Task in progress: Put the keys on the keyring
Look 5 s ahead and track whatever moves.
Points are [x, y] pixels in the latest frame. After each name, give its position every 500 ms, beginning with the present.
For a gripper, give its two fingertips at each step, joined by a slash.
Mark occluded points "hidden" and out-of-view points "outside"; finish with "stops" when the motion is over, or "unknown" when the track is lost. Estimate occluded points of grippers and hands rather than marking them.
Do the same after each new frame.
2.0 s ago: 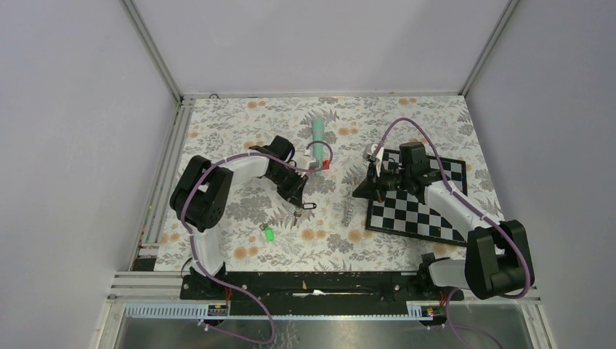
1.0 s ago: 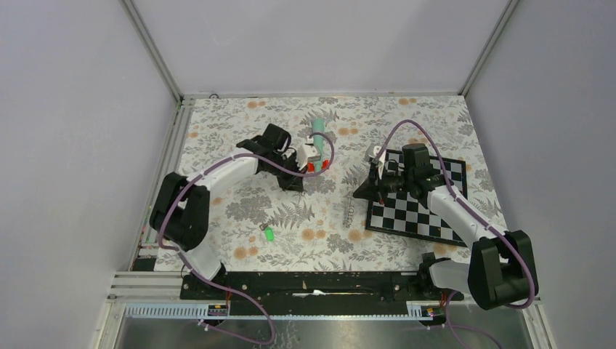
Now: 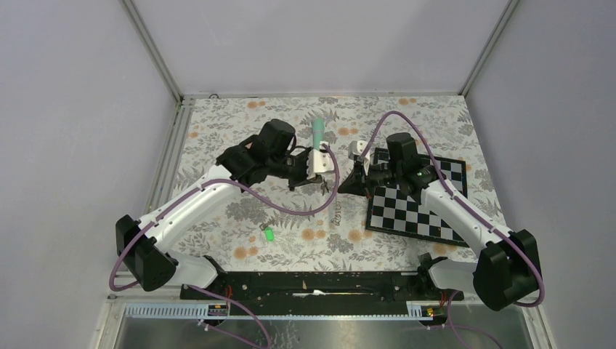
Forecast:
key with black tag: [323, 185] [319, 197] [323, 201] [329, 198] [330, 197] [328, 196] [326, 195] [329, 198] stops
robot's left gripper: [322, 181]/[322, 181] [312, 192]/[312, 192] [323, 200]/[323, 201] [328, 194]/[328, 194] [329, 193]/[329, 193] [328, 192]/[328, 192] [321, 189]/[321, 189] [325, 198]/[325, 198] [329, 195]/[329, 195] stops

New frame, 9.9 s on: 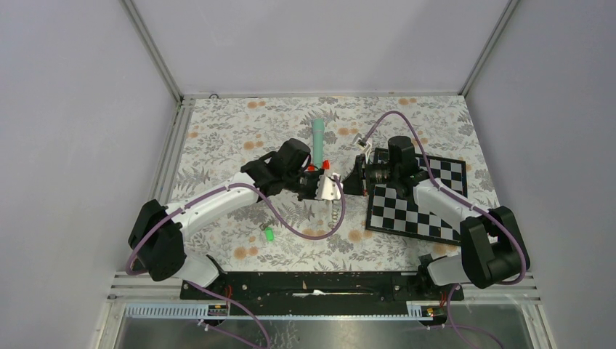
key with black tag: hidden hidden [335, 198] [334, 196] [332, 194] [331, 192] [333, 191] [333, 189] [334, 188] [331, 186] [329, 184]
robot's left gripper: [330, 194]/[330, 195] [330, 195]/[330, 196] [334, 193]/[334, 200] [326, 177]/[326, 196] [330, 185]/[329, 200] [331, 181]/[331, 195] [334, 181]/[333, 194] [336, 184]/[335, 188] [336, 186]/[336, 186] [333, 184]/[333, 184] [328, 185]/[328, 185]
robot's right gripper: [335, 190]/[335, 190] [335, 189]/[335, 189] [335, 181]/[335, 181] [337, 181]/[337, 181] [338, 181]/[338, 181] [338, 182]/[338, 182] [338, 182]/[338, 182] [338, 183]/[338, 183] [338, 183]/[338, 183] [341, 189]/[341, 185] [340, 189]/[341, 179]

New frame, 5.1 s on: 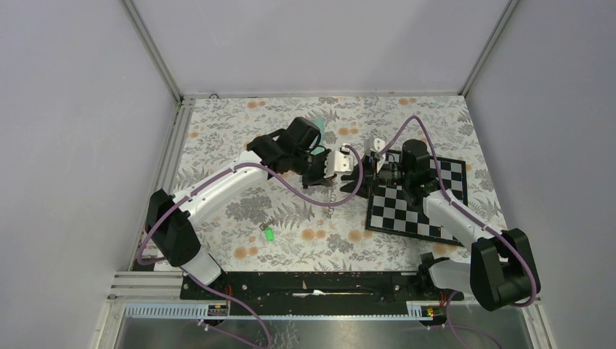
robot's left gripper: [331, 184]/[331, 185] [333, 187]/[333, 188] [333, 187]/[333, 188] [328, 168]/[328, 180] [329, 168]/[329, 180] [314, 160]/[314, 177] [322, 175]/[321, 185] [326, 177]/[324, 187] [330, 178]/[328, 188] [332, 179]/[332, 182] [331, 181]/[331, 181]
robot's right gripper: [340, 188]/[341, 179] [338, 187]/[338, 182] [336, 185]/[336, 185] [334, 177]/[334, 177] [334, 174]/[334, 174] [334, 175]/[334, 175] [334, 176]/[334, 176] [334, 176]/[334, 176] [333, 176]/[333, 176] [333, 176]/[333, 176] [334, 181]/[335, 177]

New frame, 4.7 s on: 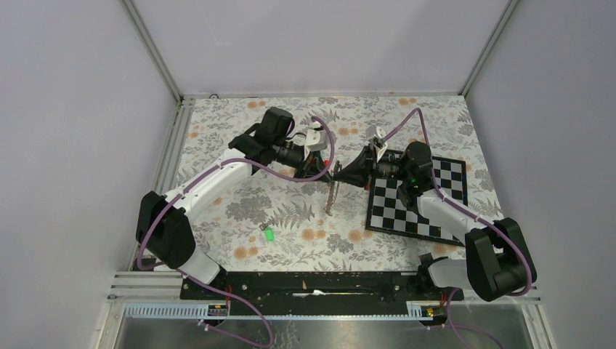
robot's left gripper: [332, 180]/[332, 180] [328, 179]/[328, 180] [322, 176]/[322, 176] [327, 177]/[326, 177] [329, 181]/[329, 181] [328, 179]/[328, 180] [321, 167]/[321, 178] [324, 167]/[323, 178] [316, 163]/[315, 179] [323, 171]/[321, 184] [326, 173]/[324, 183]
robot's right gripper: [333, 176]/[333, 176] [336, 189]/[336, 180] [335, 186]/[335, 178] [332, 182]/[332, 173] [331, 181]/[331, 175] [331, 179]/[331, 179] [334, 174]/[334, 174] stops

